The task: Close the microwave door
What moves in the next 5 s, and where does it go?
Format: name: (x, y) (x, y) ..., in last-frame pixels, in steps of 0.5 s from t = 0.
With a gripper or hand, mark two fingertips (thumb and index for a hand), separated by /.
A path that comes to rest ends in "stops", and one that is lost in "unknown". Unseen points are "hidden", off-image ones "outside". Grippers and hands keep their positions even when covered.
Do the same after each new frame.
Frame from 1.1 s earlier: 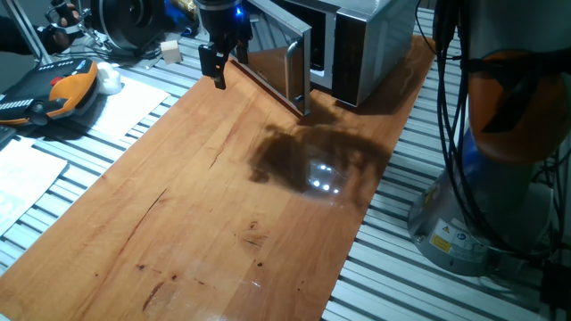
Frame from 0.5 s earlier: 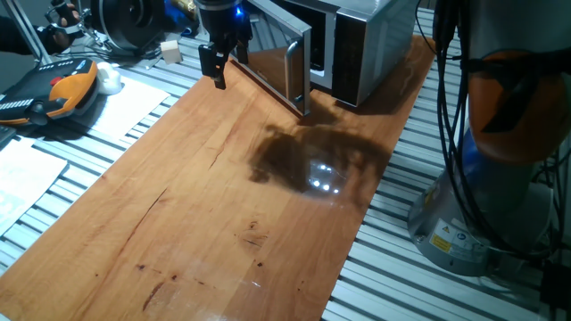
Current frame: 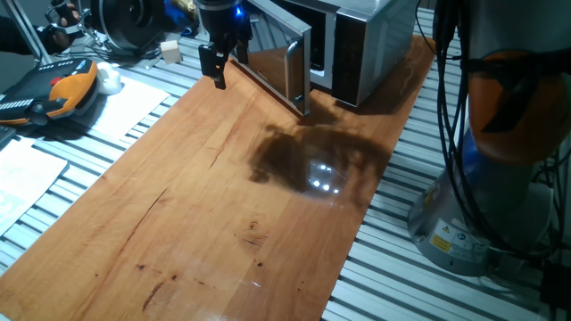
black robot gripper: (221, 87)/(244, 63) (226, 87)/(241, 67) (231, 85)/(238, 74) (233, 81)/(236, 78) (233, 81)/(236, 78) (233, 81)/(236, 79) (233, 81)/(236, 79) (235, 80)/(238, 78) (244, 70)/(247, 69) (258, 58)/(262, 55) (273, 40)/(276, 37)
human hand: (63, 21)/(77, 14) (63, 21)/(77, 14) (63, 21)/(77, 14) (63, 21)/(77, 14) (59, 20)/(73, 12) (38, 12)/(54, 5) (29, 8)/(46, 3) outside outside outside outside

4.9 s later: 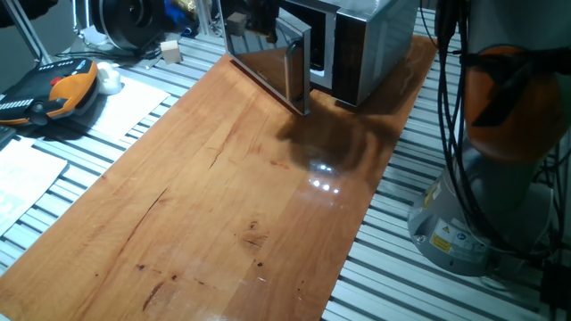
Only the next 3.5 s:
microwave door: (266, 48) (269, 45) (274, 42) (276, 41) stops
black robot gripper: (270, 42)/(274, 39) (283, 30)/(286, 28) (290, 22)/(294, 20) (295, 18)/(298, 16) (298, 16)/(302, 14) (302, 13)/(305, 12) (297, 14)/(301, 12) (276, 18)/(279, 16)

